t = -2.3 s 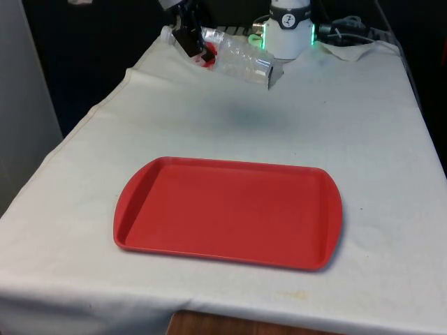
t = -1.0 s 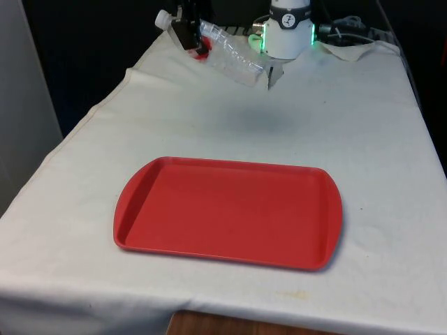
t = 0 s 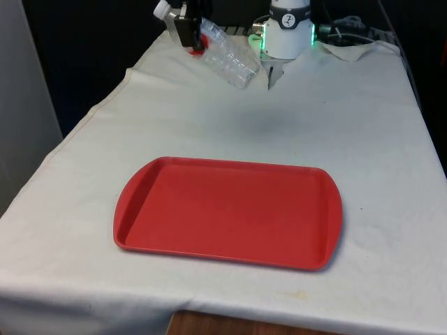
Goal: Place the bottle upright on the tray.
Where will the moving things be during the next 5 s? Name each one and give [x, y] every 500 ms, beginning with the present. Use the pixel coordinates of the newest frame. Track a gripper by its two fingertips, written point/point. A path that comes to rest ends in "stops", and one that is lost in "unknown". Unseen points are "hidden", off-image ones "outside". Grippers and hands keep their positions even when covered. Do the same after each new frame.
clear plastic water bottle: [212, 47] [210, 51] [209, 54] [210, 54] [214, 50] [216, 48] [217, 48] [218, 48] [214, 53] [207, 63] [199, 71]
black robot gripper: [198, 50]/[202, 44] [197, 53]/[201, 47] [197, 57]/[200, 50] [198, 55]/[201, 49] [202, 50]/[204, 45] [205, 47]/[207, 42] [207, 46]/[209, 41] [209, 44]/[210, 40] [206, 50]/[207, 45] [200, 61]/[200, 56] [192, 69]/[193, 64]

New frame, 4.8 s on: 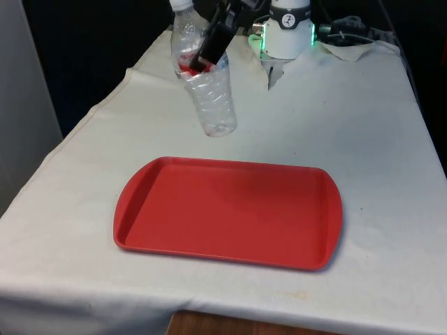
clear plastic water bottle: [203, 69] [196, 74] [196, 83] [197, 104] [199, 121] [204, 134] [215, 144] [219, 147] [219, 150] stops
black robot gripper: [196, 68]/[196, 62] [189, 72]/[191, 66] [190, 81]/[190, 75] [191, 105]/[192, 97] [193, 121]/[194, 114] [199, 135]/[200, 127] [210, 144]/[210, 136] [214, 148]/[214, 140] [213, 151]/[213, 142] stops

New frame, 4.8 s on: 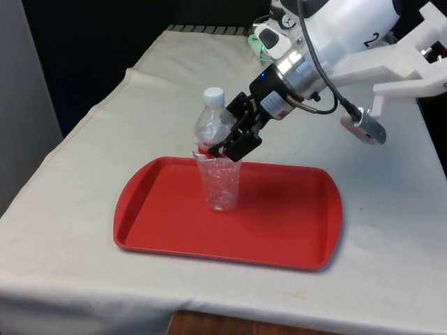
black robot gripper: [212, 153]/[212, 144] [211, 152]/[211, 144] [214, 160]/[213, 132] [214, 162]/[214, 129] [228, 159]/[227, 127] [241, 149]/[240, 119] [245, 137]/[246, 111] [247, 127]/[250, 104] [249, 119]/[254, 98] [252, 112]/[258, 93] [254, 105]/[262, 89]

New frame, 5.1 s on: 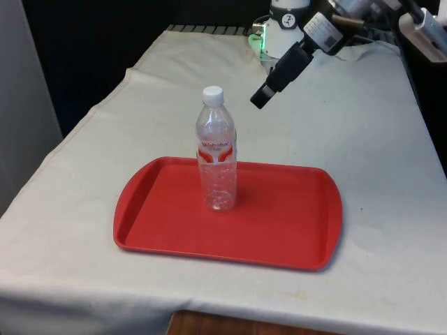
black robot gripper: [255, 104]/[263, 88] [254, 98]/[267, 85] [256, 96]/[275, 85] [254, 90]/[277, 81] [252, 85]/[276, 76] [250, 80]/[272, 70] [248, 74]/[269, 65] [245, 73]/[265, 63] [243, 70]/[263, 60] [248, 64]/[268, 54] [251, 51]/[272, 45]

